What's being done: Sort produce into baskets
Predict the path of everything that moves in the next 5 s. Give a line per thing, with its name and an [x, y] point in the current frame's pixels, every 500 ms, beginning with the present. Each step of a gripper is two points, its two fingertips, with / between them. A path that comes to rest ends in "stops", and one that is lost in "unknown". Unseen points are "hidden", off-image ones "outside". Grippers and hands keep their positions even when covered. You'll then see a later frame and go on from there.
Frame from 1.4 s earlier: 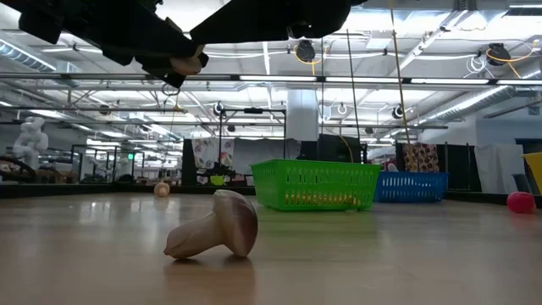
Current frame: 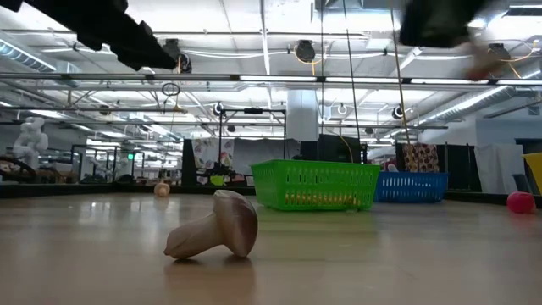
robot's left gripper: [174, 64]/[158, 49] [174, 65]/[158, 50] [173, 67]/[158, 52] [157, 105]/[151, 100] [123, 148]/[131, 149] [104, 164]/[114, 168] [96, 158]/[107, 165] [98, 156]/[109, 163] [107, 155]/[117, 161] [108, 151]/[119, 158] [119, 149]/[130, 155]
robot's right gripper: [456, 38]/[456, 38] outside outside outside [434, 34]/[431, 55] [215, 66]/[220, 74] [171, 157]/[176, 161] [164, 170]/[176, 175] [155, 182]/[170, 187] [153, 190]/[169, 193] [163, 203]/[170, 204]

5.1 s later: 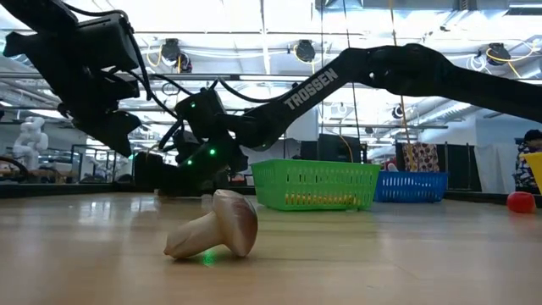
toy mushroom: [162, 190] [204, 161] [246, 133] [289, 104] hidden hidden hidden hidden hidden hidden hidden
robot's left gripper: [119, 149]/[130, 156] [118, 149]/[128, 156] [116, 146]/[127, 154] [118, 146]/[129, 153] [119, 149]/[130, 156] [136, 153]/[147, 154] [134, 153]/[146, 155] [135, 153]/[147, 154] [135, 152]/[146, 154] [131, 157]/[142, 160] [133, 157]/[143, 160]
robot's right gripper: [165, 205]/[171, 206] [163, 196]/[163, 196] [199, 156]/[199, 156] [292, 100]/[292, 100] outside outside outside [450, 92]/[449, 92] [383, 150]/[383, 150] [368, 168]/[368, 168] [370, 171]/[370, 171]

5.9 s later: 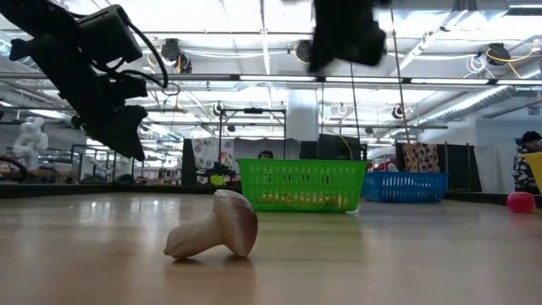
toy mushroom: [215, 227] [215, 227] [215, 227] [216, 227] [234, 225] [386, 73] hidden hidden hidden hidden hidden
robot's right gripper: [318, 82]/[318, 82] [175, 5]/[175, 28] [161, 106]/[168, 127] [195, 293]/[185, 241] [244, 263]/[234, 247] [479, 74]/[458, 83] outside outside outside [539, 116]/[540, 114] [517, 188]/[526, 182]

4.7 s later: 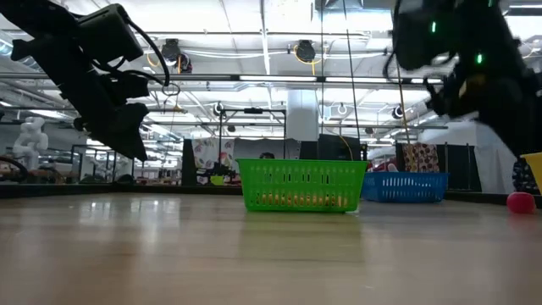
red round toy fruit: [521, 202] [521, 202] [527, 202] [510, 182] [479, 152] hidden hidden hidden hidden hidden hidden
robot's left gripper: [135, 158]/[145, 160] [135, 158]/[145, 160] [135, 157]/[145, 160] [134, 157]/[145, 160] [133, 158]/[143, 160] [132, 160]/[142, 162] [135, 158]/[145, 160] [190, 114]/[197, 109] [212, 27]/[211, 10] [187, 18]/[186, 0] [175, 43]/[174, 29]
robot's right gripper: [533, 157]/outside [504, 190]/[514, 185] [527, 211]/[539, 204] [540, 204]/outside [472, 112]/[477, 115] outside outside [442, 17]/[437, 41] [402, 1]/[395, 16] [408, 42]/[406, 46] [406, 96]/[406, 96]

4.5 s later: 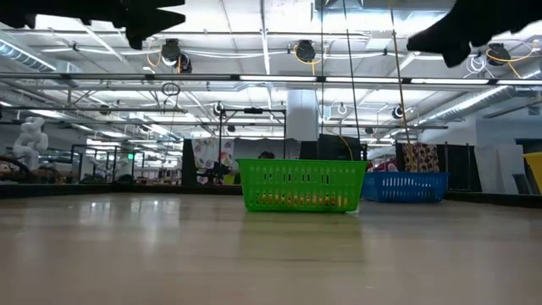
robot's left gripper: [187, 18]/[186, 0] [175, 43]/[174, 29] [169, 77]/[168, 65] [168, 76]/[166, 65] [165, 91]/[167, 81] [164, 94]/[167, 85] stops
robot's right gripper: [408, 42]/[406, 46] [406, 96]/[406, 96] [418, 129]/[418, 129] [422, 103]/[422, 103] [421, 68]/[421, 68] [427, 93]/[427, 93] [416, 109]/[416, 109] stops

